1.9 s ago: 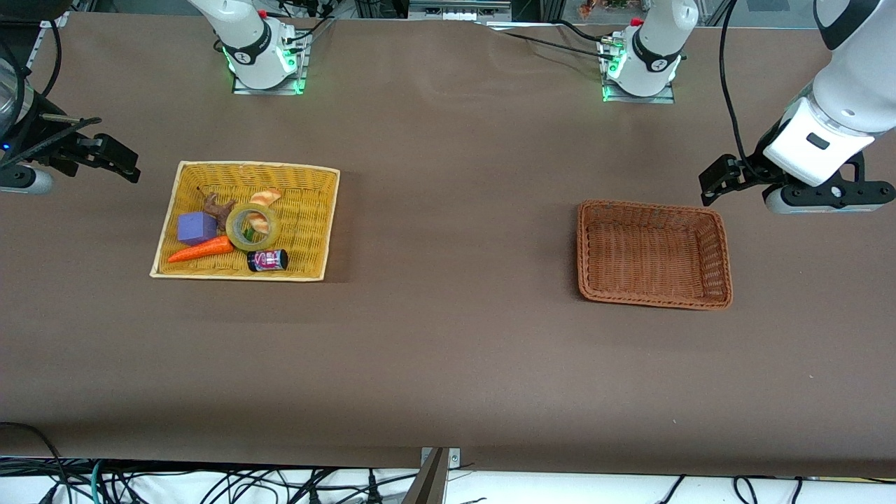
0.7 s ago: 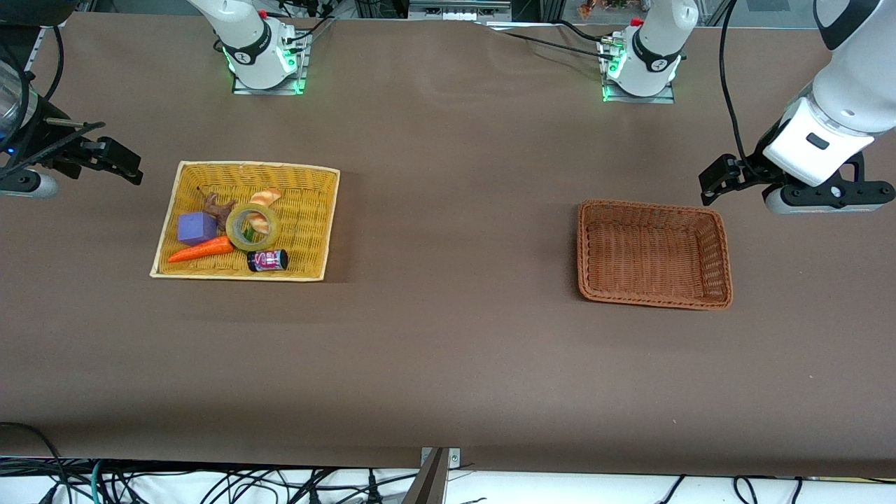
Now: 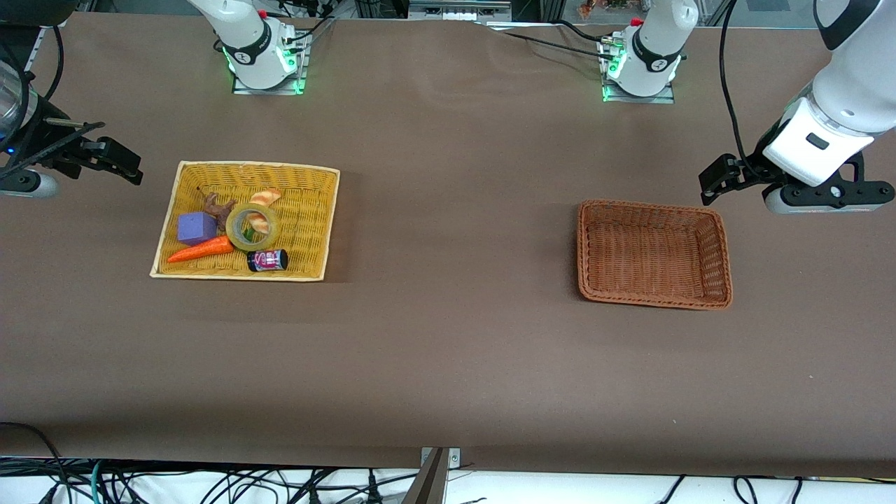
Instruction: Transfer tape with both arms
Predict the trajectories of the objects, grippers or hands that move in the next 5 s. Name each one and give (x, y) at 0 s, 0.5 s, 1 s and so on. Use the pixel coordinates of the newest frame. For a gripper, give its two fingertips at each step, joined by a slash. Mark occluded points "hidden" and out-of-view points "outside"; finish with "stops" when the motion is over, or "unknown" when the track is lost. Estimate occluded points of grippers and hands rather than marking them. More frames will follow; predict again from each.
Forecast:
yellowish tape roll: (252, 225) (252, 225) (252, 225) (252, 225) (252, 225) (252, 225) (255, 225) (264, 226) (284, 226) (347, 228) (440, 231)
robot's right gripper: (81, 174)/(137, 180) (97, 182)/(151, 187) (168, 212)/(212, 215) (199, 214)/(238, 216) (208, 225)/(245, 227) (214, 228)/(250, 229) (225, 228)/(248, 228) (231, 229)/(239, 229) (230, 233)/(240, 233) (318, 216)/(327, 218) (413, 224)/(422, 228)

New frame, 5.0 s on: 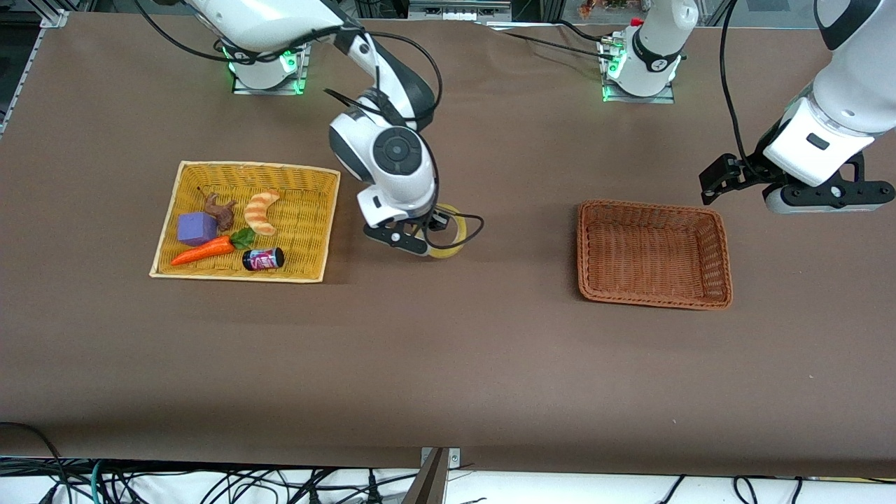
yellowish tape roll: (442, 231) (466, 232) (466, 232) (463, 232) (463, 232) (463, 232) (463, 232) (463, 232) (463, 234) (485, 237) (564, 239)
robot's left gripper: (706, 198)/(762, 197) (708, 199)/(763, 197) (708, 199)/(764, 197) (709, 199)/(765, 197) (693, 183)/(746, 182) (591, 220)/(634, 224) (499, 228)/(538, 239) (468, 235)/(503, 247) (466, 234)/(493, 245) (479, 244)/(487, 247) (563, 237)/(572, 240)
robot's right gripper: (414, 225)/(423, 228) (442, 224)/(450, 227) (444, 226)/(453, 230) (428, 229)/(461, 242) (340, 254)/(388, 258) (190, 274)/(244, 268) (44, 222)/(106, 221) (19, 163)/(81, 165) (38, 175)/(98, 176) (41, 178)/(100, 179) (58, 181)/(117, 179)

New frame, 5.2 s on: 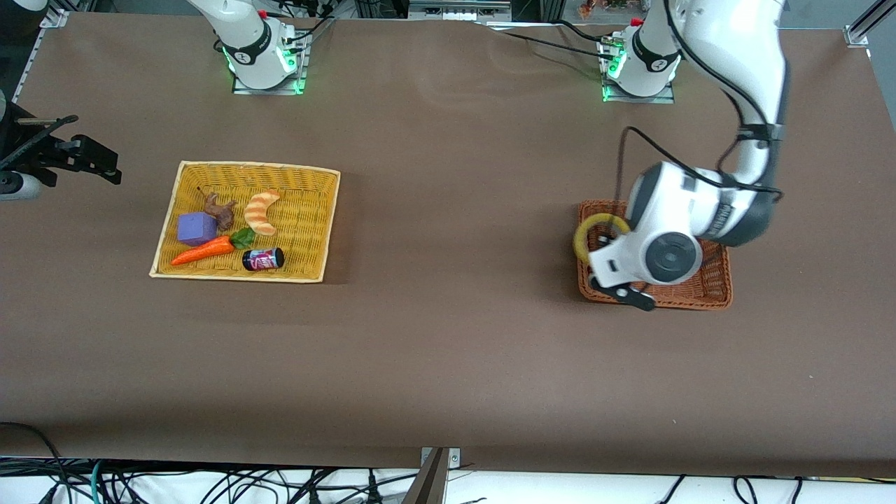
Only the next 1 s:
yellowish tape roll: (601, 239) (646, 249) (645, 251)
robot's left gripper: (620, 246)/(629, 250) (661, 255)/(670, 260) (647, 255)/(677, 274)

